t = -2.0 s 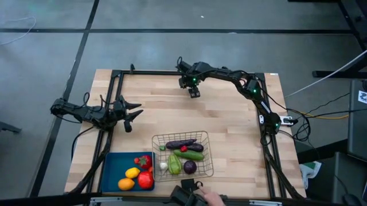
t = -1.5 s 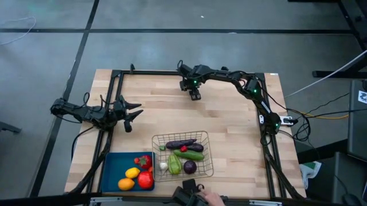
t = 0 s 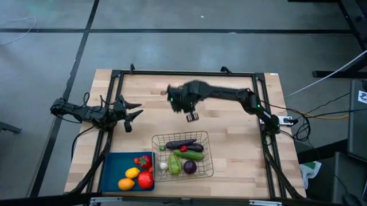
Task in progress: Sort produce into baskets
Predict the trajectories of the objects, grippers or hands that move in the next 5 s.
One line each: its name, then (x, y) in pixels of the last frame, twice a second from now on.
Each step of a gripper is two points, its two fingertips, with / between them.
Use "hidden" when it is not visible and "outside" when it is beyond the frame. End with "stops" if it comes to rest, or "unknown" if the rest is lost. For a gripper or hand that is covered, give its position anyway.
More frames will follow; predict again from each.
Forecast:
wire basket: (182, 156) (182, 156) (182, 156) (182, 156) (182, 156) (183, 157) (185, 164) (188, 170) (189, 173) stops
small white vegetable: hidden hidden hidden hidden (183, 161) (184, 163) (186, 169) (188, 175) (190, 179) stops
long purple eggplant: (180, 144) (180, 144) (180, 144) (180, 144) (180, 144) (180, 145) (181, 151) (182, 157) (183, 161) stops
short purple eggplant: (195, 148) (195, 148) hidden hidden hidden (195, 149) (197, 154) (199, 160) (200, 163) stops
green cucumber: (189, 154) (189, 154) (189, 154) (189, 154) (189, 154) (190, 156) (192, 162) (194, 168) (195, 172) stops
light green chayote: (174, 164) (174, 164) (174, 164) (174, 164) (174, 164) (175, 166) (177, 173) (179, 180) (181, 184) stops
round purple cabbage: (190, 167) (190, 167) (190, 167) (190, 167) (190, 167) (190, 168) (193, 174) (196, 180) (197, 184) stops
white garlic bulb: (163, 166) (163, 166) (163, 166) (163, 166) (163, 166) (164, 167) (166, 175) (168, 182) (169, 186) stops
small red pepper: (183, 149) hidden hidden hidden hidden (184, 150) (184, 156) (185, 162) (186, 165) stops
small green pepper: (162, 148) (162, 148) (162, 148) (162, 148) (162, 148) (163, 150) (164, 157) (166, 164) (167, 169) stops
robot's right gripper: (186, 107)/(185, 104) (187, 142)/(185, 139) (186, 157)/(184, 154) (187, 158)/(184, 153) (183, 142)/(179, 133) (185, 136)/(183, 127) (191, 137)/(190, 134) (193, 149)/(193, 148) (195, 152)/(195, 151) (197, 153)/(197, 149) (199, 151)/(198, 145)

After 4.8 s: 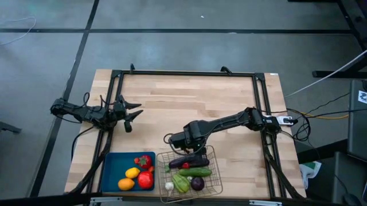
robot's right gripper: (200, 151)/(200, 146) (196, 150)/(195, 144) (218, 121)/(218, 115) (234, 123)/(234, 117) (239, 116)/(239, 111) (234, 117)/(234, 112) (230, 111)/(231, 106) stops

